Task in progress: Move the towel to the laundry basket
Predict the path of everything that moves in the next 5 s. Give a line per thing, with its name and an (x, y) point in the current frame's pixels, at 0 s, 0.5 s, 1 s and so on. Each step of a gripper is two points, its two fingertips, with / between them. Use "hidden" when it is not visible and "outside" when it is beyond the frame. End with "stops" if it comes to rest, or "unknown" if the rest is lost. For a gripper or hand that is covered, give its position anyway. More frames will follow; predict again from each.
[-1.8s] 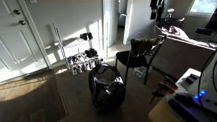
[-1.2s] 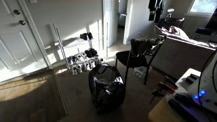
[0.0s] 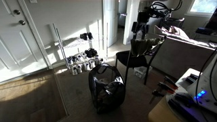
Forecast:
gripper: (143, 40)/(135, 39) (142, 38)/(134, 38) (143, 39)/(135, 39) (143, 39)/(135, 39) (143, 39)/(135, 39) (144, 39)/(135, 40) (142, 41)/(132, 41) (145, 45)/(134, 46) (148, 43)/(138, 45) (149, 43)/(138, 45) (149, 45)/(139, 46)

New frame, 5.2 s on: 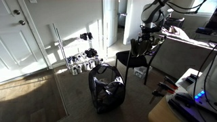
olive green towel: (145, 47) (145, 47) (145, 47) (145, 47) (145, 46) (144, 44) (137, 40) (124, 40) (113, 40) (113, 47) (109, 61)
gripper: (150, 46)/(141, 47) (150, 49)/(141, 49) (148, 45)/(140, 45) (146, 45)/(141, 45) (145, 45)/(143, 45) (145, 39)/(144, 39) (138, 30)/(137, 30) (126, 26)/(125, 26) (116, 27)/(115, 26) (114, 32)/(113, 32) (115, 34)/(111, 33)

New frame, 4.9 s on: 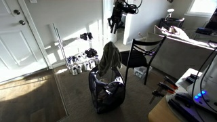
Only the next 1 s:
olive green towel: (110, 58) (107, 81) (106, 89)
gripper: (114, 34)/(112, 33) (119, 34)/(111, 33) (120, 34)/(112, 33)

